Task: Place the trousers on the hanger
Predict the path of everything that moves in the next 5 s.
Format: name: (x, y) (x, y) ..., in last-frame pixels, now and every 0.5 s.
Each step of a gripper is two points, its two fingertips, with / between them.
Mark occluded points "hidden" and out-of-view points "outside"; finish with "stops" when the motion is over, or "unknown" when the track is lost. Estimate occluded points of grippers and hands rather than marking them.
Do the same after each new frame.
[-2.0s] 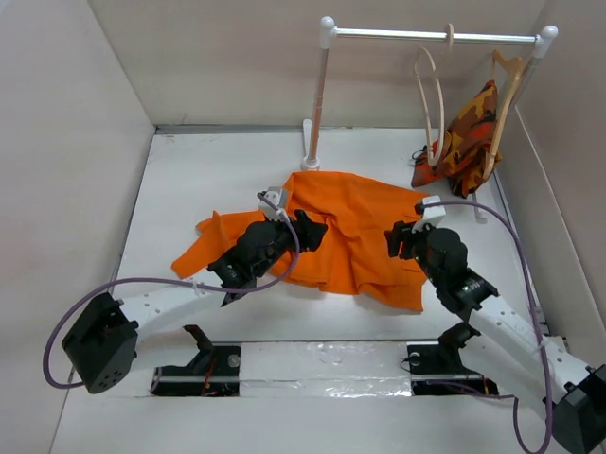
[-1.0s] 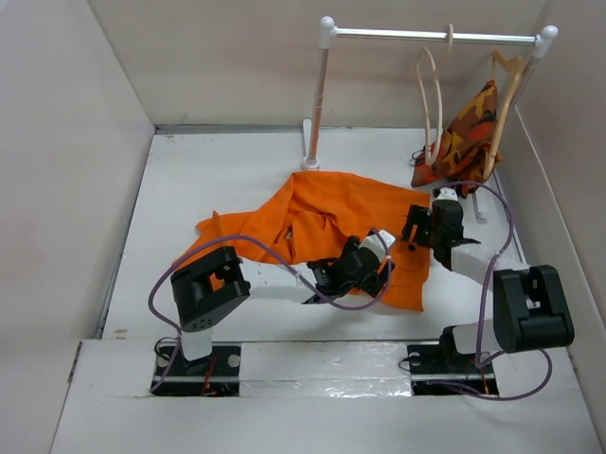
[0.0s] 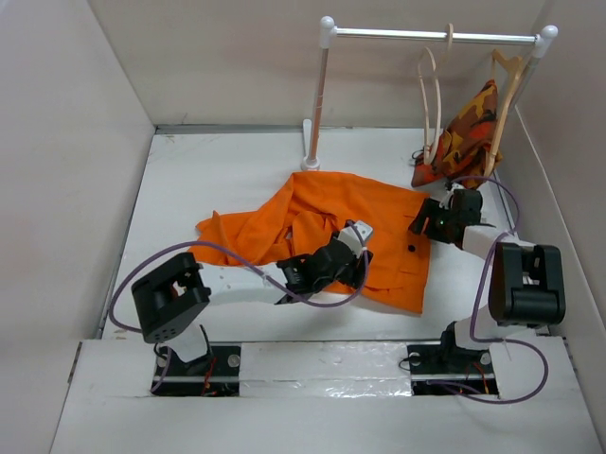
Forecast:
orange trousers: (327, 236) (335, 241) (360, 256) (362, 257) (362, 257) (362, 257) (362, 248) (345, 238) (350, 240) stops
robot's left gripper: (351, 258)/(367, 269) (344, 256)/(361, 267) (324, 239)/(343, 246) (261, 231)/(280, 226) (222, 263)/(241, 246) (215, 242)/(222, 235) (181, 188)/(183, 185) (168, 141)/(170, 138) (172, 110)/(195, 94) (219, 220)/(226, 214) (237, 225)/(246, 218)
robot's right gripper: (409, 228)/(426, 233) (425, 225)/(425, 225) (474, 242)/(477, 244) (463, 225)/(468, 228) (386, 242)/(388, 242) (352, 247)/(357, 243) (346, 249)/(361, 240) (346, 245)/(364, 233) (342, 248)/(359, 235) (333, 252)/(333, 252) (325, 249)/(328, 246)

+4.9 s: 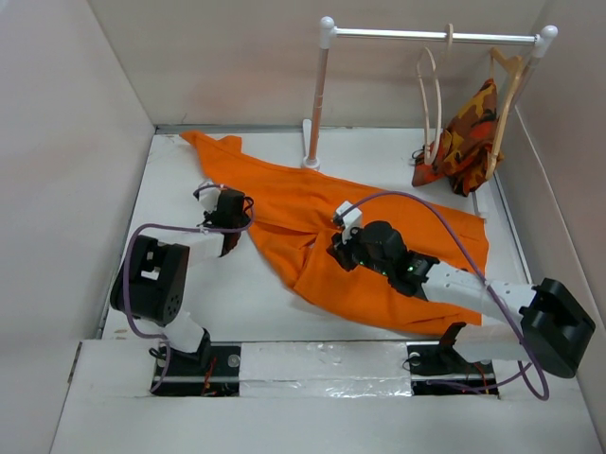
orange trousers: (350, 240) (350, 240) (348, 241) (342, 242) (330, 246) (327, 247) (327, 247) (325, 249) (330, 252) stops
robot's left gripper: (233, 222)/(241, 215) (245, 224)/(248, 223) (232, 212)/(234, 210) (190, 211)/(194, 207) (166, 207)/(173, 194) (190, 198)/(199, 186) (206, 193)/(210, 189) (201, 168)/(203, 166) (226, 165)/(236, 159) (213, 182)/(217, 179) (231, 237)/(238, 232)
robot's right gripper: (327, 249)/(329, 247) (328, 244)/(332, 241) (339, 234)/(346, 228) (337, 238)/(346, 231) (339, 238)/(339, 238) (337, 241)/(337, 241) (336, 242)/(336, 242) (333, 248)/(333, 247) stops

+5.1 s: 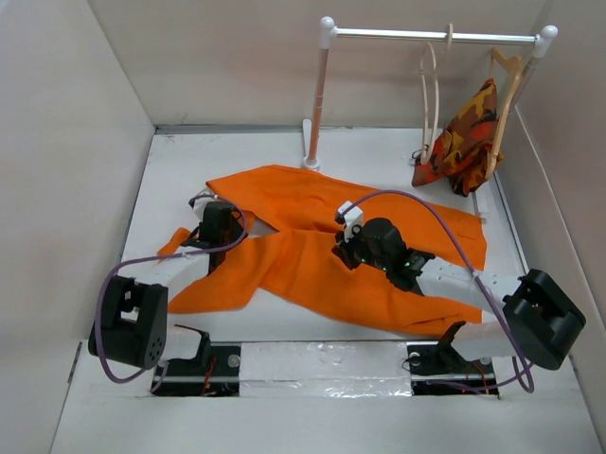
orange trousers: (330, 252) (330, 252) (330, 252) (330, 252) (327, 249) (322, 247) (314, 245) stops
robot's left gripper: (233, 235)/(242, 229) (236, 235)/(245, 229) (232, 235)/(242, 229) (232, 227)/(235, 226) (172, 169)/(174, 166) (148, 146)/(150, 144) (140, 118)/(143, 116) (126, 126)/(129, 125) (140, 135)/(149, 132) (206, 112)/(211, 109) (313, 208)/(316, 208)
robot's right gripper: (331, 249)/(331, 249) (331, 251)/(331, 251) (330, 250)/(330, 250) (330, 249)/(330, 249) (328, 246)/(328, 246) (329, 244)/(330, 244) (331, 248)/(331, 248) (333, 241)/(334, 240) (339, 236)/(339, 236) (357, 231)/(357, 231) (437, 230)/(437, 230)

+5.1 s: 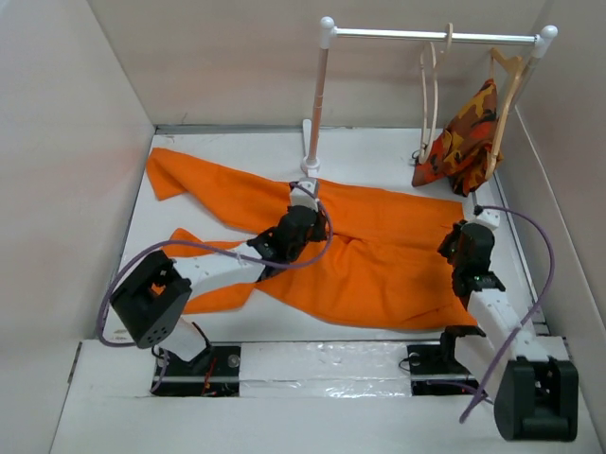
orange trousers: (314, 248) (314, 248) (315, 248) (320, 246) (333, 244) (333, 244) (333, 244) (333, 244) (332, 244) stops
robot's left gripper: (322, 216)/(326, 217) (306, 213)/(316, 215) (307, 223)/(317, 225) (306, 222)/(314, 224) (277, 207)/(286, 206) (202, 204)/(206, 199) (187, 207)/(194, 192) (184, 206)/(189, 194) (182, 197)/(184, 194) (157, 192)/(159, 188) (150, 205)/(155, 197)
robot's right gripper: (447, 235)/(447, 235) (463, 218)/(480, 232) (455, 221)/(458, 224) (476, 218)/(476, 218) (477, 200)/(492, 214) (389, 244)/(389, 244) (358, 246)/(358, 246) (360, 243)/(361, 242) (356, 249)/(357, 248) stops

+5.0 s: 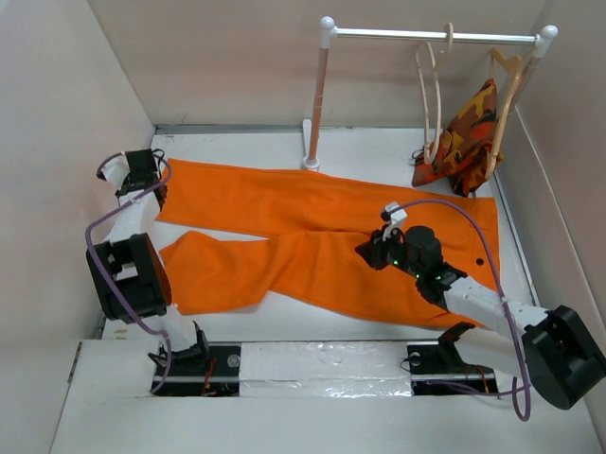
orange trousers: (329, 242) (329, 242) (329, 242) (339, 238) stops
robot's left gripper: (150, 205)/(155, 197) (175, 240)/(188, 228) (189, 242)/(192, 240) (166, 196)/(183, 185) (160, 221)/(175, 210) (165, 233)/(174, 224) (173, 227)/(175, 225) (158, 210)/(161, 207) (139, 198)/(141, 195) (158, 191)/(161, 188) (182, 202)/(186, 202)
robot's right gripper: (354, 248)/(356, 247) (352, 249)/(354, 248) (351, 250)/(353, 248) (351, 249)/(353, 248) (350, 250)/(352, 249) (349, 251)/(350, 249) (349, 251)/(350, 250) (350, 250)/(351, 249) (376, 242)/(376, 242) (430, 246)/(448, 253) (501, 256)/(515, 277)

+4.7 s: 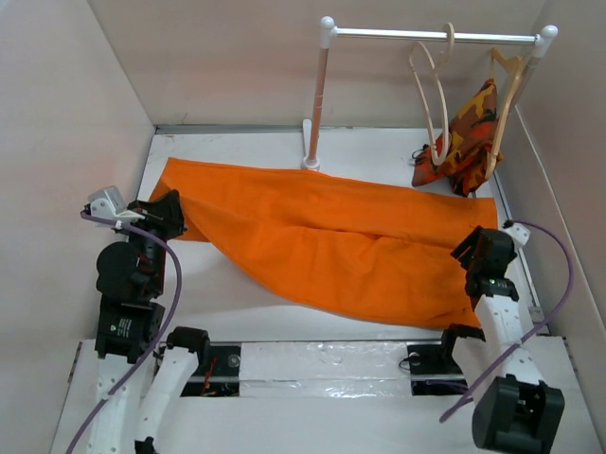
robot's left gripper: (173, 190)/(177, 189) (181, 211)/(185, 210) (172, 218)/(175, 218) (181, 217)/(185, 217) (183, 217)/(187, 217) (182, 217)/(185, 217) (186, 216)/(189, 216) (181, 225)/(184, 225) (172, 233)/(175, 234) (170, 233)/(173, 233) (166, 233)/(169, 233)
robot's right gripper: (463, 247)/(481, 261) (492, 261)/(507, 284) (490, 259)/(490, 259) (501, 227)/(510, 240) (491, 240)/(499, 252) (489, 243)/(489, 243) (496, 214)/(505, 226) (523, 279)/(525, 284) (508, 296)/(512, 309) (499, 297)/(501, 308) (497, 293)/(497, 293)

